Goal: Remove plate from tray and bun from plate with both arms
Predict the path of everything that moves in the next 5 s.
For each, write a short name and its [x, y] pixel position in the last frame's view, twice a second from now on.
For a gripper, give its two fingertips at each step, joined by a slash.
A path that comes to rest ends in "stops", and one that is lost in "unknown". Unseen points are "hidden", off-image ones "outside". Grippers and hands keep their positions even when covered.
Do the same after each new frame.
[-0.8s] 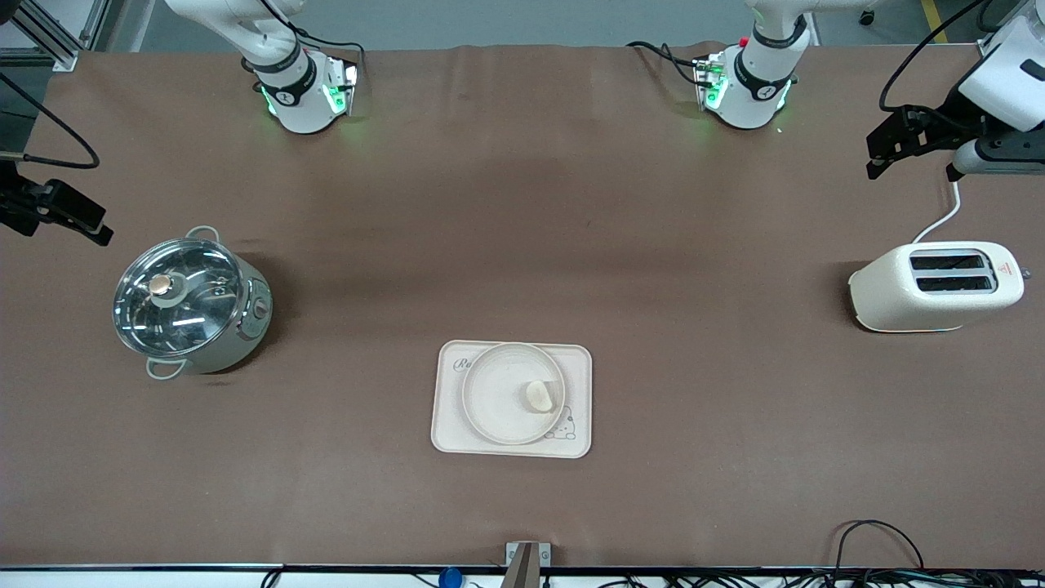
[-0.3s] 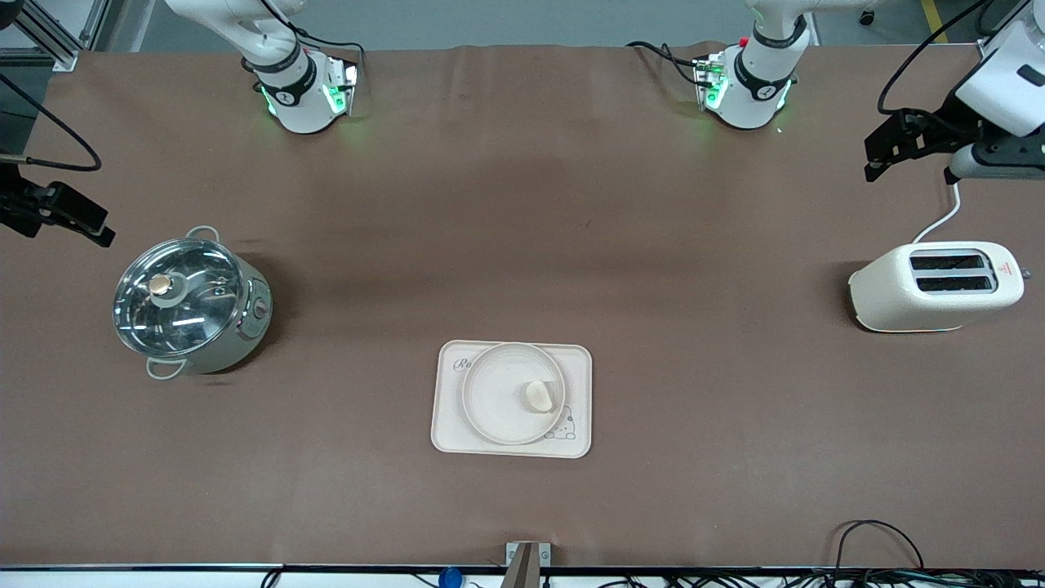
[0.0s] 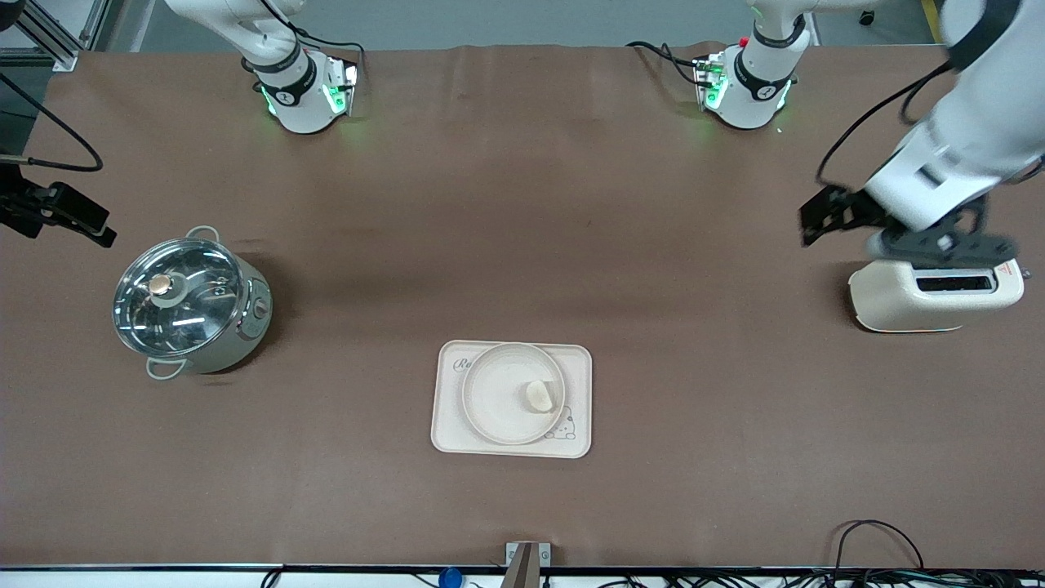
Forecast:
round cream plate: [514, 394] [514, 394] [514, 394] [514, 394] [514, 394] [514, 394] [517, 394] [504, 387] [510, 315] [516, 297] [516, 296]
small white bun: [539, 395] [539, 395] [539, 395] [539, 395] [539, 395] [539, 395] [544, 397] [532, 390] [537, 316] [542, 297] [541, 304]
robot's left gripper: [808, 240]/[876, 246] [654, 325]/[712, 321] [632, 367]/[687, 359] [672, 383]/[727, 375] [672, 383]/[728, 375] [675, 382]/[729, 373] [672, 377]/[724, 366] [664, 371]/[714, 359] [663, 358]/[713, 344] [630, 338]/[678, 320] [601, 335]/[646, 314]
robot's right gripper: [41, 232]/[109, 241] [79, 239]/[147, 242] [198, 305]/[251, 307] [298, 348]/[346, 357] [418, 364]/[461, 374] [455, 366]/[494, 376] [466, 379]/[477, 382] [457, 382]/[459, 382] [461, 308]/[462, 309] [468, 288]/[473, 288] [446, 295]/[480, 296]

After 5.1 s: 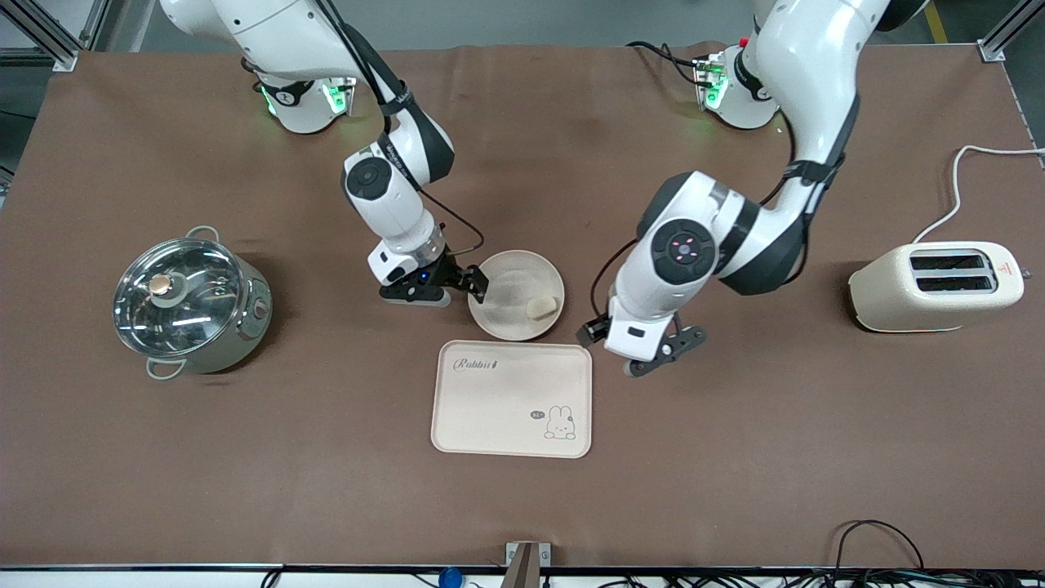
small white bun: [540, 305] hidden hidden hidden hidden hidden hidden hidden hidden [728, 369] [728, 369]
robot's left gripper: [591, 338]/[634, 315] [532, 319]/[570, 294] [518, 314]/[551, 289] [525, 315]/[550, 295] [530, 314]/[545, 303] [537, 308]/[546, 300] [611, 339]/[621, 330] [733, 378]/[742, 366] [717, 386]/[736, 362] [755, 382]/[796, 353] [824, 312]/[885, 291]
robot's right gripper: [441, 298]/[479, 300] [379, 297]/[424, 307] [219, 287]/[266, 297] [86, 254]/[146, 257] [30, 202]/[98, 206] [27, 195]/[95, 199] [31, 192]/[99, 197] stops

